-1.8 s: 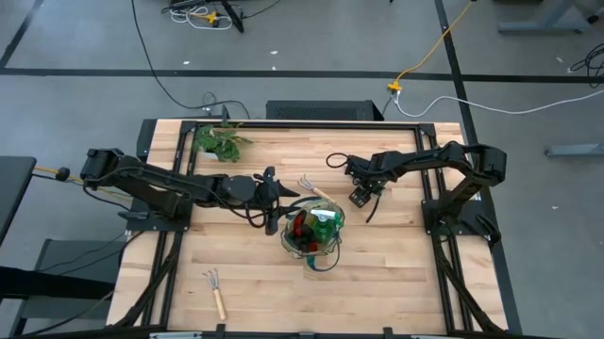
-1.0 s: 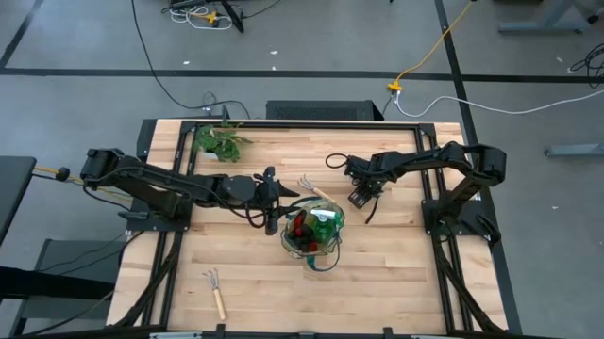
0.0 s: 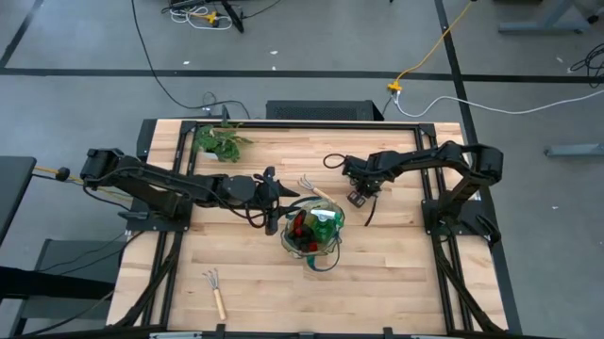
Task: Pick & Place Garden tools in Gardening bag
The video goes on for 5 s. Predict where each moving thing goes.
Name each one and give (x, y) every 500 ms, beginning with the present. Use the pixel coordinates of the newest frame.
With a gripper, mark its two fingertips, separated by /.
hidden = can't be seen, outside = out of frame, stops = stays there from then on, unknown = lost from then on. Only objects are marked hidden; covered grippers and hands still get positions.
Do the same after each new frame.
green-handled weeder: (375, 199) (364, 195) (345, 164) (331, 165) (323, 179) (317, 196) (317, 203) (315, 208) (319, 212) (322, 216) (326, 220)
robot's right gripper: (364, 191)/(365, 189) (351, 184)/(353, 182) (345, 173)/(346, 171) (333, 182)/(334, 179) (326, 193)/(326, 190) (317, 209)/(317, 206) (316, 215)/(316, 211) (313, 218)/(313, 215) (306, 229)/(306, 226) (312, 226)/(313, 223) (322, 227)/(322, 224)

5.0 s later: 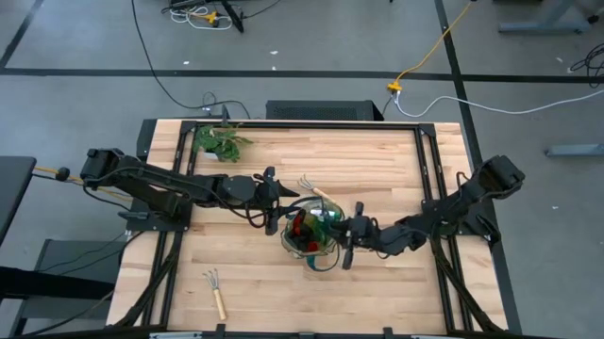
green-handled weeder: (326, 220) (322, 226) (319, 230) (317, 231) stops
robot's left gripper: (299, 196)/(300, 207) (299, 196)/(300, 207) (299, 196)/(300, 207) (299, 196)/(300, 207) (299, 196)/(300, 207) (299, 196)/(300, 207) (299, 196)/(300, 207) (299, 196)/(300, 207) (301, 194)/(302, 206) (301, 191)/(303, 203) (289, 176)/(293, 187)
robot's right gripper: (322, 227)/(322, 224) (317, 234)/(318, 231) (316, 234)/(317, 231) (316, 235)/(317, 231) (316, 237)/(318, 229) (316, 237)/(318, 228) (317, 232)/(320, 223) (330, 210)/(333, 202) (333, 182)/(337, 175) (331, 167)/(335, 162) (333, 172)/(337, 167)

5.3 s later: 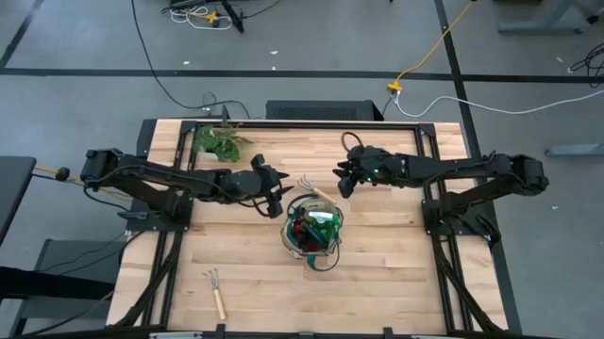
wooden-handled hand rake: (317, 190) (317, 190) (317, 190) (317, 190) (317, 190) (317, 190) (317, 191) (317, 192) (320, 187) (326, 179) (324, 164)
robot's left gripper: (289, 176)/(293, 186) (291, 176)/(295, 186) (292, 169)/(297, 179) (292, 170)/(298, 177) (294, 170)/(299, 177) (294, 170)/(300, 177) (294, 170)/(300, 177) (296, 173)/(301, 180) (295, 173)/(301, 180) (298, 170)/(302, 178) (301, 171)/(305, 180)
robot's right gripper: (333, 170)/(338, 164) (341, 177)/(345, 170) (340, 182)/(343, 176) (337, 200)/(340, 194) (332, 202)/(335, 196) (331, 200)/(334, 194) (330, 205)/(333, 200) (330, 202)/(332, 199) (332, 201)/(334, 199) (338, 188)/(340, 185) (335, 172)/(337, 170)

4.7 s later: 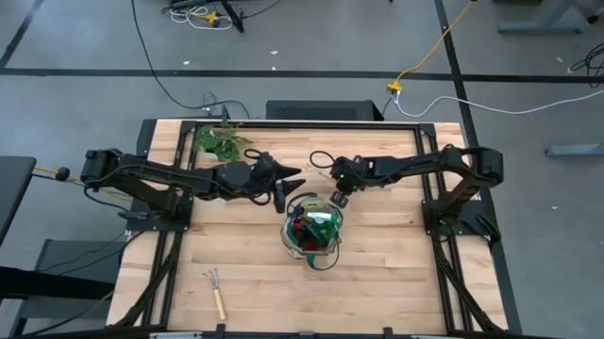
wooden-handled hand rake: (328, 176) (322, 156) (315, 173) (318, 183) (317, 196) (314, 208) (311, 219) (311, 220) (311, 221) (312, 221) (315, 222)
robot's right gripper: (338, 184)/(339, 182) (335, 171)/(337, 169) (330, 187)/(331, 185) (333, 198)/(334, 195) (329, 214)/(331, 211) (325, 225)/(326, 222) (319, 231)/(320, 228) (318, 232)/(319, 229) (318, 231)/(319, 228) (321, 234)/(321, 231) (323, 234)/(324, 231)

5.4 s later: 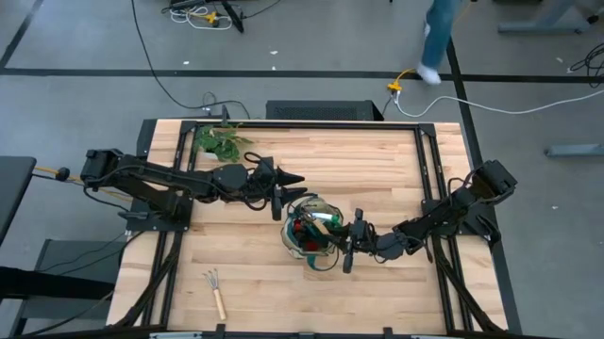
wooden-handled hand rake: (315, 222) (315, 222) (313, 223) (302, 224) (302, 223) (302, 222) (302, 222) (303, 222) (304, 222) (306, 221) (309, 221)
robot's left gripper: (304, 179)/(307, 188) (304, 179)/(307, 188) (304, 179)/(307, 188) (304, 179)/(307, 188) (304, 184)/(306, 194) (286, 209)/(287, 219) (268, 216)/(270, 226) (270, 223)/(272, 232) (275, 221)/(278, 231) (278, 219)/(280, 230) (282, 217)/(284, 227)
robot's right gripper: (323, 234)/(324, 231) (323, 235)/(324, 230) (323, 234)/(324, 229) (323, 239)/(326, 229) (325, 242)/(327, 231) (329, 241)/(331, 230) (329, 241)/(332, 230) (328, 236)/(331, 225) (323, 227)/(326, 217) (319, 226)/(322, 216) (320, 231)/(324, 222)

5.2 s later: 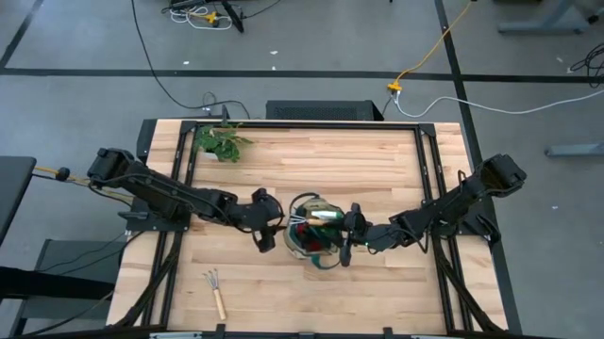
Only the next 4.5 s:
robot's left gripper: (285, 216)/(287, 227) (294, 211)/(296, 222) stops
robot's right gripper: (320, 233)/(323, 224) (321, 235)/(324, 226) (319, 232)/(322, 222) (329, 226)/(332, 218) (326, 230)/(328, 222) (328, 225)/(330, 217) stops

